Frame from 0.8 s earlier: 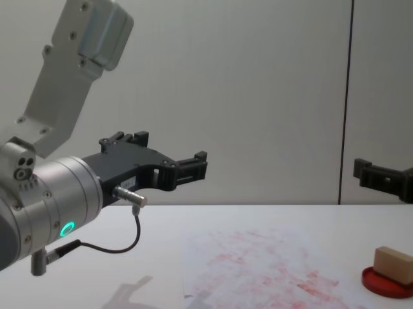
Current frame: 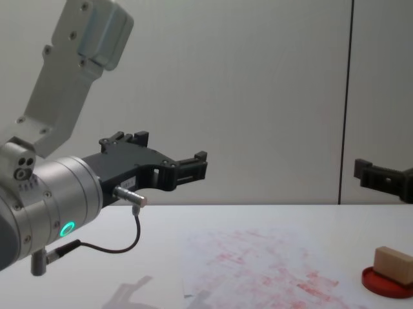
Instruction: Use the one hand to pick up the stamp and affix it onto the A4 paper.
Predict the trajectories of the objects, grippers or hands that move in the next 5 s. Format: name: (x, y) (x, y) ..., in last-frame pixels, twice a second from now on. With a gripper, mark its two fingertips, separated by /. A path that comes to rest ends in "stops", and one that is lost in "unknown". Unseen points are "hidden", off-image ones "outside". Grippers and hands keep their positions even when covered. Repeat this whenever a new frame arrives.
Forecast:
wooden block stamp: (396, 266) (396, 266) (396, 266) (396, 266) (396, 266) (392, 261) (387, 254) (368, 244) (336, 251) (322, 275) (320, 294)
right gripper: (360, 168)/(412, 162) (375, 192)/(412, 184) (387, 216)/(412, 207) (382, 243)/(412, 232) (379, 263)/(412, 251) (379, 263)/(408, 253) (380, 256)/(402, 248) (365, 245)/(383, 239) (333, 252)/(352, 246) (320, 276)/(338, 269) (318, 296)/(336, 288)

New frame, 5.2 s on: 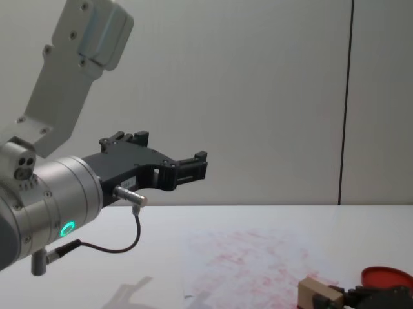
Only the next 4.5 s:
wooden block stamp: (321, 301) (322, 299) (333, 270) (355, 209) (381, 212) (392, 234) (395, 254) (398, 265) stops
red-stained A4 paper: (266, 276) (267, 276) (273, 271) stops
right gripper: (318, 303)/(336, 294) (320, 300)/(338, 292) (331, 271)/(349, 264) (352, 210)/(372, 205) (378, 213)/(397, 208) (389, 236)/(407, 230) (391, 255)/(410, 249) (389, 269)/(412, 260) (378, 259)/(412, 247) (371, 238)/(412, 229)

